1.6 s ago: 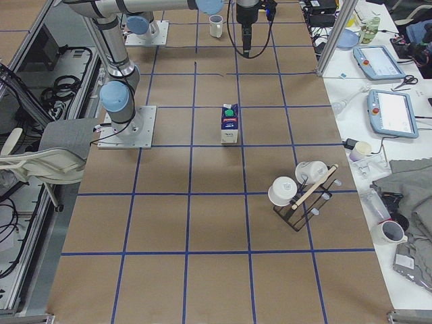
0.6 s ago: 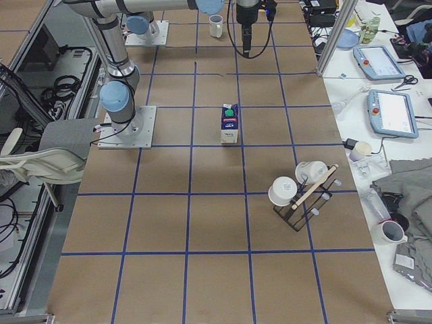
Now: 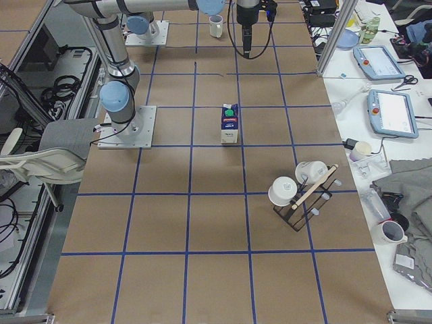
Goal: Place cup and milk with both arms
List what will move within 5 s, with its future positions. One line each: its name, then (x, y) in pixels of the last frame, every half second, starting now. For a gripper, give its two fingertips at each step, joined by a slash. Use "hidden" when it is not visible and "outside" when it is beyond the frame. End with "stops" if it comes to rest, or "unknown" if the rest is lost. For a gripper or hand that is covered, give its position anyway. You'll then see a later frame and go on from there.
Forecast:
white cup: (216, 26) (216, 26) (216, 26) (216, 26) (216, 26) (216, 26) (217, 27) (217, 27) (218, 38) (218, 50) (218, 58)
left gripper: outside outside outside outside outside (215, 17)/(215, 14) (216, 19)/(216, 16) (216, 20)/(216, 18) (217, 31)/(217, 29) (217, 42)/(217, 40) (216, 51)/(216, 48)
right gripper: (246, 58)/(246, 53) (247, 58)/(246, 53) (247, 59)/(246, 53) (247, 60)/(246, 55) (246, 64)/(245, 59) (245, 67)/(245, 61) (245, 66)/(245, 61) (245, 66)/(245, 61) (244, 66)/(244, 60) (243, 65)/(243, 60) (245, 71)/(245, 66)

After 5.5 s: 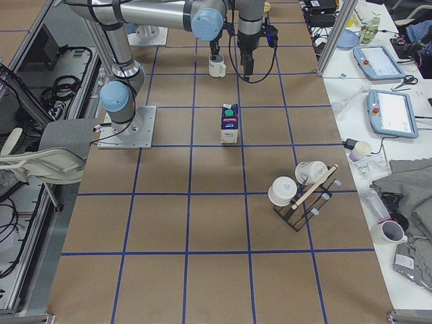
blue and white milk carton: (229, 124) (229, 124) (230, 124) (231, 123) (232, 123) (231, 116) (227, 99) (223, 82) (220, 74) (216, 71) (214, 69)
left gripper: (215, 59)/(215, 56) (224, 39)/(223, 35) (230, 24)/(229, 19) outside outside outside outside outside outside outside outside
right gripper: (247, 81)/(247, 76) (242, 99)/(242, 93) (239, 112)/(239, 106) (237, 112)/(237, 107) (236, 112)/(236, 107) (234, 105)/(234, 101) (229, 88)/(229, 84) (225, 70)/(225, 67) (222, 62)/(222, 59) (218, 58)/(218, 55) (217, 56)/(217, 52)

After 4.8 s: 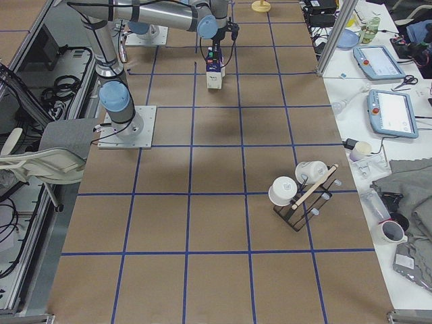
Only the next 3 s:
right gripper: (216, 55)/(216, 52) (218, 56)/(218, 52) (221, 57)/(221, 52) (227, 55)/(227, 49) (236, 51)/(236, 46) (238, 51)/(238, 45) (239, 51)/(239, 46)

